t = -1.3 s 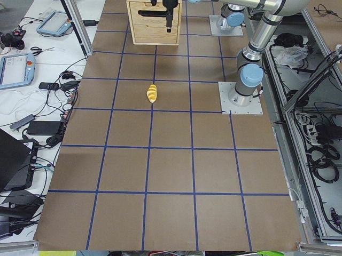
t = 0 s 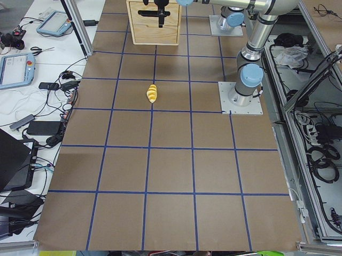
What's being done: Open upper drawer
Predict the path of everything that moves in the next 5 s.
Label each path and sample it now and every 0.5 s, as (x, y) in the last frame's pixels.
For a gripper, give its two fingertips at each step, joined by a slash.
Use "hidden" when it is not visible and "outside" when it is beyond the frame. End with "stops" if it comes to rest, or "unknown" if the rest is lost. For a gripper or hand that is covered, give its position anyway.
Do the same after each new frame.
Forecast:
black robot gripper: (161, 27)/(161, 25) (159, 26)/(159, 24) (158, 25)/(158, 23) (157, 24)/(157, 22) (156, 25)/(156, 23) (156, 26)/(156, 24) (156, 27)/(156, 25) (156, 28)/(156, 26) (155, 29)/(155, 27) (155, 31)/(155, 29) (155, 32)/(155, 30)

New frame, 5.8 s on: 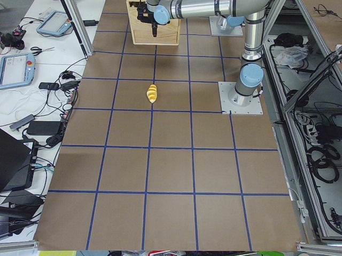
black robot gripper: (154, 36)/(154, 34) (155, 37)/(155, 35) (156, 37)/(156, 35) (157, 37)/(157, 35) (156, 38)/(156, 36) (156, 40)/(156, 38) (156, 41)/(156, 39) (156, 43)/(156, 41) (160, 40)/(160, 38) (165, 36)/(165, 34) (167, 35)/(167, 33)

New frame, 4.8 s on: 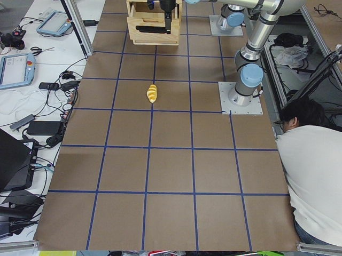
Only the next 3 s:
black robot gripper: (168, 34)/(168, 31) (163, 38)/(163, 36) (158, 42)/(158, 40) stops

